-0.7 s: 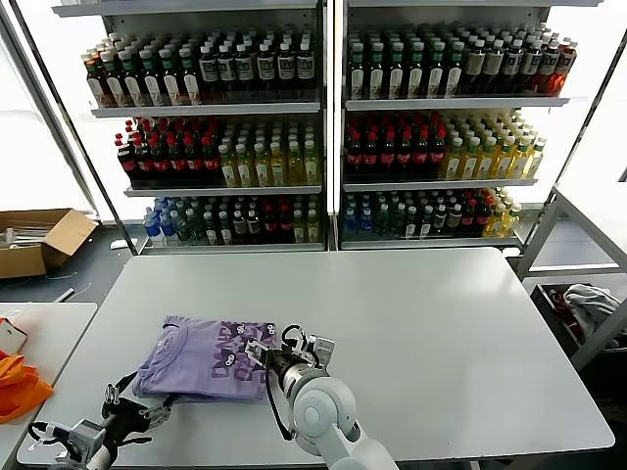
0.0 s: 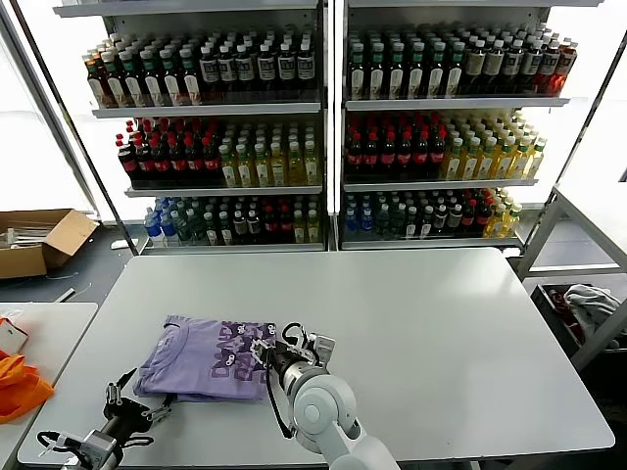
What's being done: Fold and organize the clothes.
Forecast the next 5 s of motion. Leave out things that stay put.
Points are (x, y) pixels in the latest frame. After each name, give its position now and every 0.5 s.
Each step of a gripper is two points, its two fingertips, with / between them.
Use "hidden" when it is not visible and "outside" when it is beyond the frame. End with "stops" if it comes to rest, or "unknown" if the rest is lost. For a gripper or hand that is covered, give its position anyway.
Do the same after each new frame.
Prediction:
folded purple T-shirt: (208, 359) (208, 359) (208, 358) (209, 357) (217, 355) (225, 353) (239, 352) (266, 346) (322, 333) (334, 331) (339, 331)
robot's left gripper: (138, 369)/(176, 386) (131, 364)/(169, 381) (136, 364)/(174, 380) (141, 366)/(178, 383) (143, 366)/(180, 383) (135, 363)/(174, 379) (116, 350)/(157, 364) (110, 327)/(155, 332) (140, 322)/(183, 320) (168, 326)/(210, 323) (181, 331)/(222, 329)
robot's right gripper: (273, 347)/(246, 341) (269, 342)/(264, 340) (275, 350)/(265, 348) (275, 360)/(244, 353) (265, 361)/(250, 359) (269, 356)/(267, 355) (289, 352)/(286, 352) (309, 337)/(307, 337) (386, 323)/(381, 323) (407, 306)/(379, 311) (369, 344)/(332, 353)

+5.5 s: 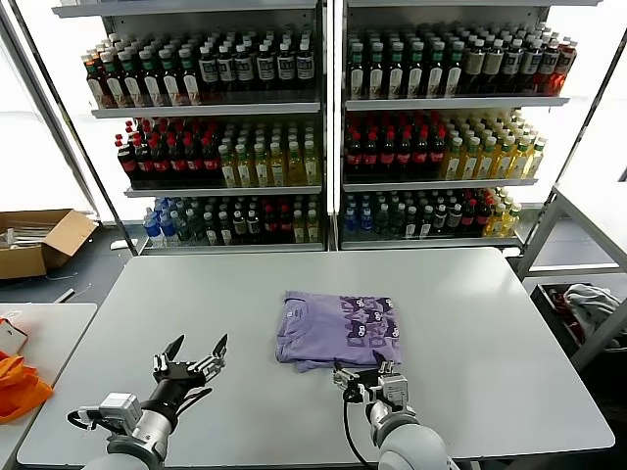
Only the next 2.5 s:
robot's left gripper: (186, 335)/(227, 334) (190, 341)/(231, 341) (190, 342)/(231, 343) (181, 328)/(223, 328) (171, 317)/(217, 316) (165, 313)/(212, 313)
robot's right gripper: (372, 355)/(334, 362) (384, 354)/(346, 356) (389, 362)/(352, 360) (414, 334)/(373, 334) (455, 331)/(411, 331) (455, 330)/(410, 329)

